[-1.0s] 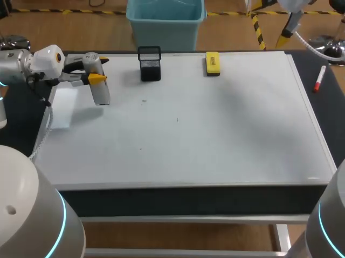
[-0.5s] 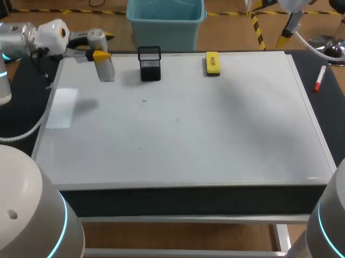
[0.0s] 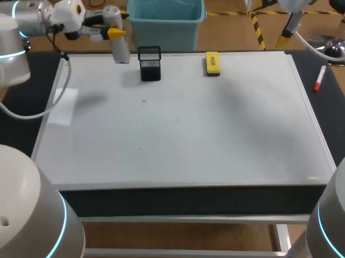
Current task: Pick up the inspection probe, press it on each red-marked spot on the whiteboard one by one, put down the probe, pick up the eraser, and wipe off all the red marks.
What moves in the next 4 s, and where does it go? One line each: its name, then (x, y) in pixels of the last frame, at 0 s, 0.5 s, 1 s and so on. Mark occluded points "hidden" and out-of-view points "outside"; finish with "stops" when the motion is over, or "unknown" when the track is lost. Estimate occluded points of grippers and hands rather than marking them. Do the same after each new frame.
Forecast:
gray inspection probe: (116, 34) (135, 27) (145, 26) (147, 28) (148, 31) (148, 33) (148, 38) (150, 44) (150, 48)
robot's left gripper: (123, 22) (144, 11) (154, 13) (155, 13) (155, 17) (156, 20) (155, 25) (157, 31) (157, 36)

